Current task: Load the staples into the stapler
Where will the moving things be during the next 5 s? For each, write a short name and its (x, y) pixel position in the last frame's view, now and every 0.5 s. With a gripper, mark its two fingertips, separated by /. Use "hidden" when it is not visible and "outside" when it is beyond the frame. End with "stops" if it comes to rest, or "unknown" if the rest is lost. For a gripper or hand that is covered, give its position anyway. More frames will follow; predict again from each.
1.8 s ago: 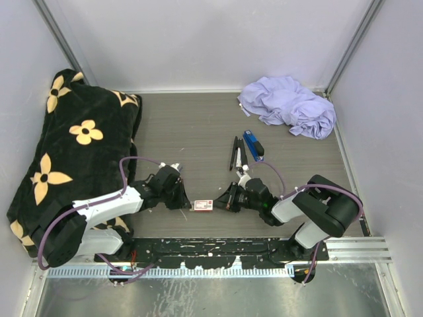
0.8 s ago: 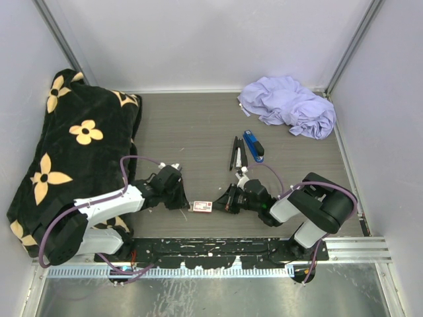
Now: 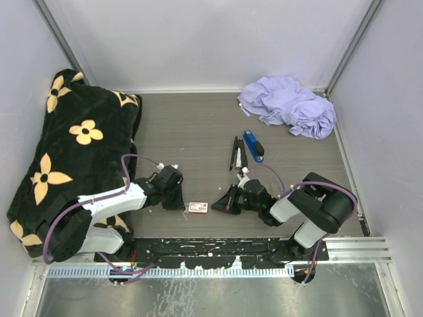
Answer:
robot's right gripper: (212, 206)/(212, 206) (210, 206)/(212, 207) (206, 205)/(208, 206) (205, 206)/(207, 207) (203, 206)/(204, 206) (203, 206)/(203, 206) (205, 206)/(205, 206) stops

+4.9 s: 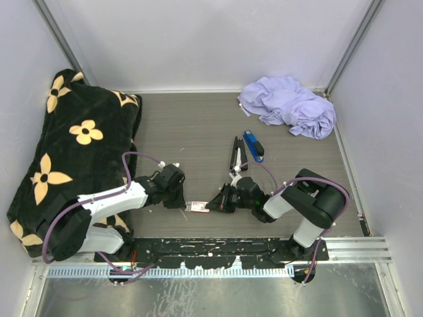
robot's left gripper: (184, 206)/(184, 206) (184, 206)/(184, 206) (184, 206)/(184, 206) (184, 205)/(185, 205) (184, 205)/(185, 205) (185, 205)/(185, 205) (185, 205)/(186, 205) (183, 207)/(183, 207) (182, 208)/(189, 208) (179, 209)/(192, 208) (193, 207)/(205, 208)
robot's right gripper: (207, 206)/(207, 206) (207, 206)/(207, 206) (207, 206)/(207, 206) (208, 206)/(208, 206) (208, 206)/(208, 206) (209, 205)/(209, 205) (209, 205)/(210, 205) (211, 207)/(214, 208) (215, 199)/(222, 200) (222, 194)/(231, 195) (222, 195)/(231, 196)

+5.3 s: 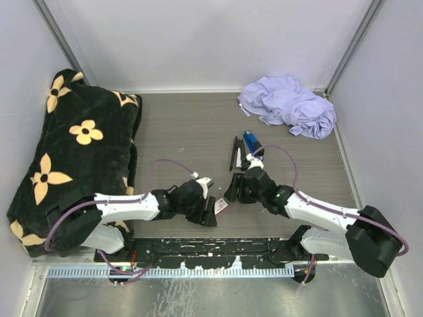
robot's left gripper: (205, 219)/(216, 222) (185, 208)/(200, 215) (192, 205)/(204, 221) (201, 207)/(212, 223) (204, 206)/(215, 220) (203, 207)/(214, 220) (207, 209)/(215, 217) stops
robot's right gripper: (225, 195)/(237, 195) (217, 205)/(236, 199) (210, 211)/(227, 200) (210, 212)/(227, 201) (210, 211)/(227, 201) (211, 211)/(226, 201) (211, 211)/(226, 201) (211, 210)/(226, 201) (214, 208)/(228, 200) stops

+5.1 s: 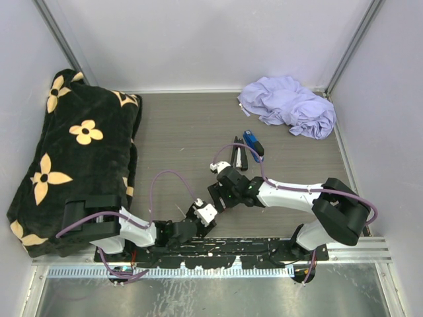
black stapler: (239, 154) (239, 154) (239, 154) (238, 154) (237, 155) (234, 156) (231, 156) (227, 156) stops
robot's left gripper: (206, 209)/(215, 220) (196, 199)/(212, 214) (181, 183)/(201, 189) (161, 148)/(179, 143) (144, 154)/(166, 153) (145, 156)/(166, 155) (191, 163)/(203, 165) (205, 151)/(213, 154) (209, 151)/(215, 155) (213, 154)/(216, 155) (216, 154)/(216, 155)
robot's right gripper: (217, 206)/(231, 197) (215, 206)/(232, 197) (219, 190)/(237, 184) (240, 159)/(257, 158) (237, 161)/(253, 161) (226, 161)/(239, 160) (232, 155)/(247, 155) (236, 156)/(251, 156) (237, 155)/(252, 155) (238, 157)/(253, 158) (240, 158)/(254, 158)

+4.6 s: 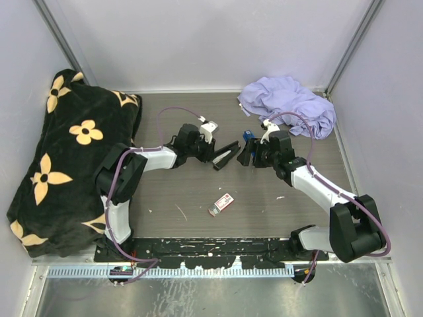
black stapler: (226, 156) (223, 158) (221, 161) (217, 167) (216, 170) (216, 170) (217, 167) (218, 162) (218, 162) stops
robot's left gripper: (214, 154)/(216, 155) (216, 154)/(216, 155) (211, 168)/(212, 168) (209, 178)/(210, 178) (209, 179)/(210, 179) (204, 180)/(210, 180) (189, 167)/(200, 172) (206, 172)/(217, 183) (214, 168)/(221, 175) (215, 168)/(217, 170) (210, 170)/(212, 172)
robot's right gripper: (238, 158)/(253, 159) (240, 157)/(255, 158) (234, 162)/(249, 163) (216, 174)/(230, 180) (214, 176)/(221, 181) (215, 174)/(221, 178) (217, 166)/(223, 170) (218, 162)/(223, 167) (218, 162)/(223, 167) (219, 160)/(224, 166) (226, 153)/(231, 159)

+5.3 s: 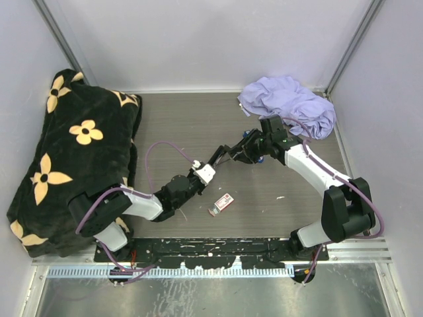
black stapler: (221, 157) (224, 158) (229, 160) (231, 161) (233, 162) (234, 162) (233, 162) (232, 166) (227, 175) (218, 187) (219, 187)
robot's left gripper: (208, 170)/(211, 172) (209, 174)/(211, 176) (208, 176)/(210, 178) (207, 179)/(209, 182) (214, 172)/(219, 178) (217, 170)/(224, 178) (220, 166)/(222, 169) (213, 175)/(216, 178) (213, 182)/(215, 185) (215, 186)/(217, 189) (216, 186)/(217, 189)
robot's right gripper: (231, 151)/(235, 157) (236, 152)/(240, 158) (248, 146)/(251, 153) (250, 148)/(253, 154) (248, 155)/(252, 162) (245, 157)/(248, 163) (244, 157)/(247, 163) (247, 158)/(251, 164) (250, 149)/(256, 158) (250, 147)/(258, 155) (240, 171)/(252, 170)

